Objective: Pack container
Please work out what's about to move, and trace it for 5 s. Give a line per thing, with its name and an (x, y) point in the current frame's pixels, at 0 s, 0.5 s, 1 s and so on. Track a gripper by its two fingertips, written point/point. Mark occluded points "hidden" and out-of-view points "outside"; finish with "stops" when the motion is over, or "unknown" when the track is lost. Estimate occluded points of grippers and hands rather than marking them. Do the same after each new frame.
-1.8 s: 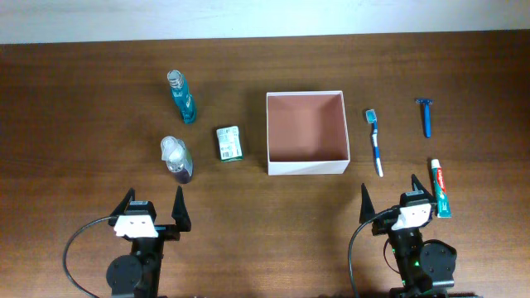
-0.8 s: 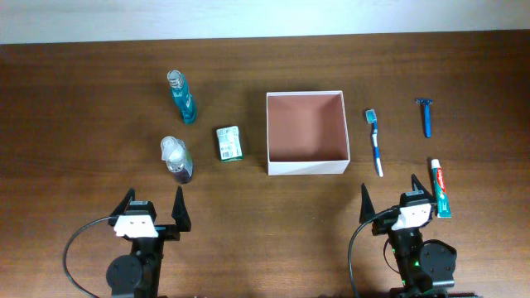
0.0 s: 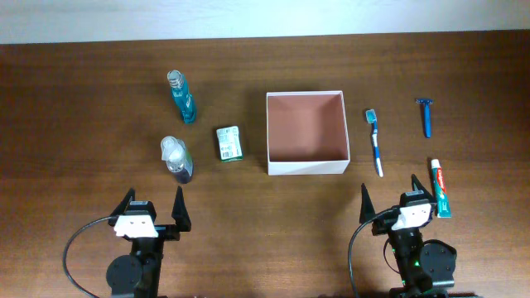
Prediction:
robot's left gripper: (134, 191)/(178, 188) (125, 181)/(172, 180) (112, 150)/(168, 158) (134, 102)/(181, 114) (139, 80)/(184, 82) (162, 89)/(202, 88) (155, 83)/(195, 81) (160, 89)/(198, 87) (160, 90)/(198, 88) (164, 91)/(194, 89) (164, 91)/(194, 90)

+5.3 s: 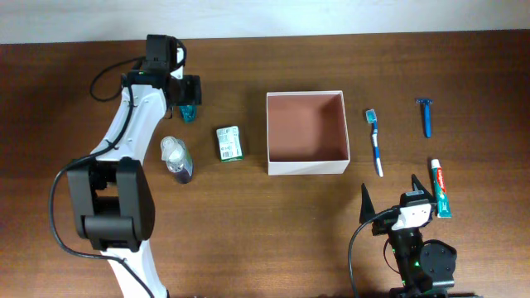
teal mouthwash bottle: (182, 97) (183, 96) (183, 96) (182, 97) (211, 100) (247, 104) (283, 108) (283, 112) (277, 110) stops
robot's left gripper: (166, 94)/(195, 93) (167, 93)/(194, 92) (173, 88)/(187, 87) (173, 88)/(187, 88) (185, 50)/(201, 51) (270, 68)/(288, 76) (280, 92)/(296, 95) (270, 99)/(285, 101) stops

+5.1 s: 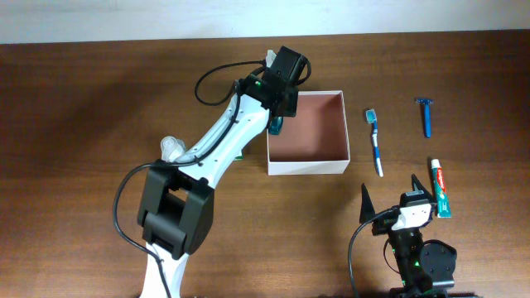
robot's left gripper: (268, 98)/(282, 100) (261, 97)/(287, 99) (261, 85)/(292, 90) (252, 60)/(295, 69) (183, 77)/(232, 84) (152, 105)/(201, 107) (159, 136)/(204, 138) (142, 141)/(186, 137) (153, 154)/(195, 152) (156, 152)/(197, 150) (158, 154)/(198, 152)

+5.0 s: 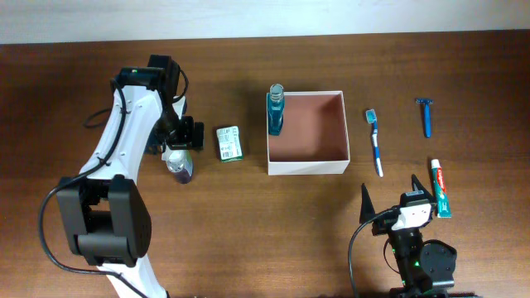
clear pump bottle with purple liquid: (176, 159) (176, 159) (178, 160) (181, 152) (184, 131) (227, 96) (295, 71) (310, 85) (309, 101) (304, 108) (299, 114)
robot's left gripper: (158, 154)/(198, 152) (162, 156)/(194, 154) (170, 155)/(187, 155) (170, 155)/(187, 154) (175, 125)/(192, 123) (198, 60)/(217, 60) (278, 53)/(299, 60) (310, 64)/(328, 71) (304, 81)/(320, 88) (299, 92)/(315, 97) (292, 95)/(308, 99)

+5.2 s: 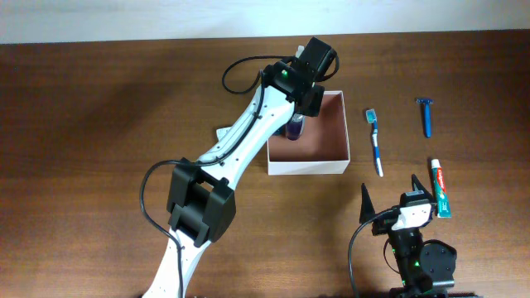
robot's left gripper: (292, 98)/(308, 102) (287, 94)/(315, 100) (296, 69)/(325, 76) (289, 90)/(298, 93) (300, 110)/(300, 110) (315, 129)/(315, 129) (314, 134)/(314, 134) (305, 130)/(305, 130) (307, 125)/(307, 125) (306, 122)/(306, 122) (307, 120)/(307, 120)

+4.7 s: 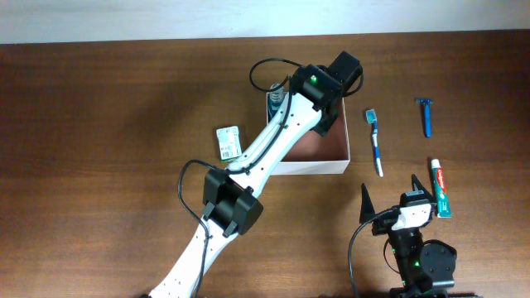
robot's left gripper: (308, 118)/(308, 118) (303, 126)/(303, 126) (303, 119)/(303, 119) (308, 110)/(308, 110) (309, 112)/(309, 112) (308, 108)/(308, 108) (298, 108)/(298, 108) (293, 108)/(293, 108) (301, 105)/(301, 105) (313, 85)/(315, 86) (215, 34)/(259, 36)

